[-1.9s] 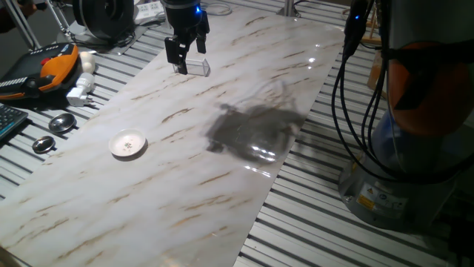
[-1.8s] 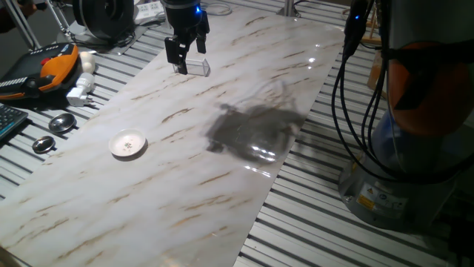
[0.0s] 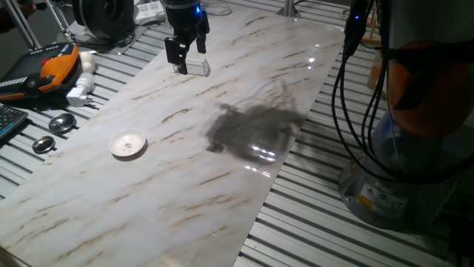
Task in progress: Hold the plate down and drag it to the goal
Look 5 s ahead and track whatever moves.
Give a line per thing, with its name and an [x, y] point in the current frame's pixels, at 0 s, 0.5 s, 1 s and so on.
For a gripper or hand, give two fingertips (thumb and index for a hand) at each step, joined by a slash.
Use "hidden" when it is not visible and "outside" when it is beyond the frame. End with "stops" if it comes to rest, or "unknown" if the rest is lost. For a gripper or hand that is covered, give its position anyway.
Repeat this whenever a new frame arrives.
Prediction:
human hand: [33, 7]/[27, 12] [33, 7]/[27, 12] [33, 7]/[27, 12] [33, 7]/[27, 12] [33, 7]/[27, 12] [33, 7]/[27, 12] [33, 7]/[27, 12] [32, 9]/[26, 13] [29, 12]/[25, 16] [25, 15]/[21, 20] [20, 18]/[17, 24]
gripper: [183, 71]/[201, 53] [183, 71]/[201, 53] [183, 71]/[201, 53] [185, 70]/[200, 56] [189, 69]/[196, 61] [192, 66]/[193, 65] [192, 66]/[192, 66] [190, 70]/[190, 70] [187, 81]/[187, 81] [185, 91]/[185, 91] [183, 98]/[183, 98]

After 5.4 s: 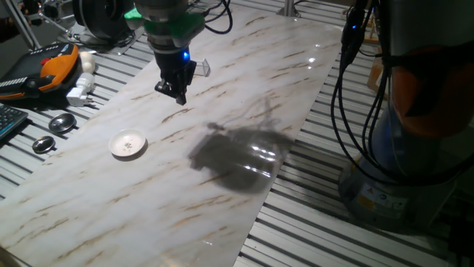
human hand: [16, 21]/[13, 27] [15, 22]/[13, 28] [14, 25]/[12, 31] [13, 25]/[12, 31] [15, 23]/[14, 29] [35, 9]/[38, 13] [40, 5]/[45, 8] [40, 5]/[44, 9] [36, 7]/[40, 11] [33, 9]/[37, 12] [33, 9]/[36, 13]
gripper: [181, 103]/[181, 103] [180, 108]/[180, 108] [177, 115]/[177, 115] [175, 118]/[175, 118] [175, 118]/[175, 118] [175, 118]/[175, 118] [175, 118]/[175, 118] [165, 121]/[165, 121] [155, 126]/[155, 126] [148, 129]/[148, 129] [143, 127]/[143, 127]

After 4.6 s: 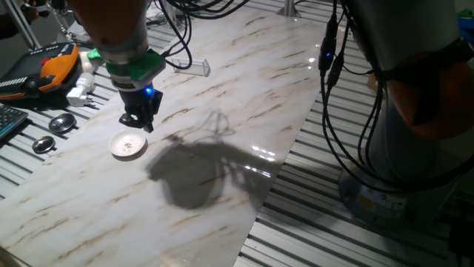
human hand: [33, 9]/[36, 13] [33, 9]/[36, 13] [31, 10]/[35, 14] [29, 12]/[33, 16] [29, 11]/[33, 15] [31, 9]/[34, 13] [30, 8]/[33, 12] [19, 14]/[22, 21] [12, 15]/[16, 24] [13, 17]/[16, 25] [31, 7]/[35, 11]
gripper: [148, 129]/[148, 129] [143, 127]/[143, 127] [140, 130]/[140, 130] [137, 134]/[137, 134] [136, 137]/[136, 137] [137, 137]/[137, 137] [134, 137]/[134, 137] [132, 140]/[132, 140] [128, 141]/[128, 141] [125, 141]/[125, 141] [129, 137]/[129, 137]

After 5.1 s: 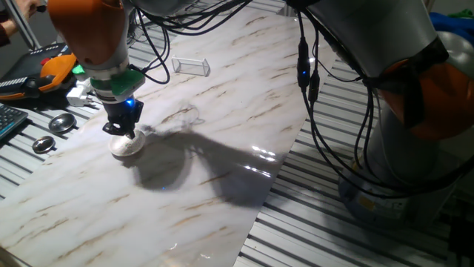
small white plate: [127, 143] [127, 143] [127, 143] [127, 143] [130, 142] [133, 139] [137, 135] [138, 135] [138, 136] [140, 135] [142, 132]
human hand: [36, 4]/[39, 7] [39, 3]/[44, 6] [41, 2]/[47, 6] [41, 2]/[47, 6] [42, 2]/[48, 5] [45, 1]/[50, 4] [47, 1]/[53, 4] stops
gripper: [129, 135]/[129, 135] [132, 135]/[132, 135] [135, 136]/[135, 136] [135, 135]/[135, 135] [137, 133]/[137, 133] [141, 128]/[141, 128] [143, 127]/[143, 127] [143, 127]/[143, 127] [143, 128]/[143, 128] [144, 126]/[144, 126] [146, 124]/[146, 124]

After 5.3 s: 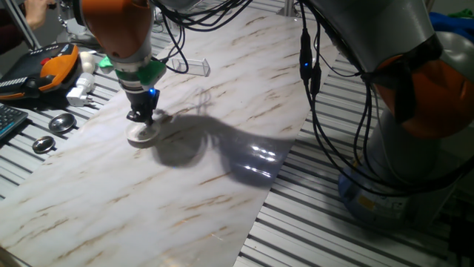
small white plate: [144, 131] [145, 129] [147, 126] [149, 124] [150, 123] stops
human hand: [50, 1]/[56, 3] [51, 1]/[57, 3] outside outside outside outside outside outside [26, 4]/[33, 2] stops
gripper: [147, 122]/[147, 122] [149, 120]/[149, 120] [150, 118]/[150, 118] [153, 116]/[153, 116] stops

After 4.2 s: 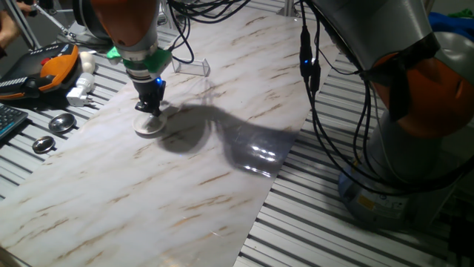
small white plate: [150, 122] [150, 121] [151, 120] [152, 118] [154, 115] [156, 114] [158, 111] [161, 108] [164, 105] [165, 103] [166, 101]
gripper: [155, 114]/[155, 114] [154, 114]/[154, 114] [154, 113]/[154, 113] [156, 110]/[156, 110] [158, 107]/[158, 107] [159, 106]/[159, 106] [161, 104]/[161, 104] [164, 101]/[164, 101] [166, 97]/[166, 97] [168, 95]/[168, 95] [169, 94]/[169, 94]

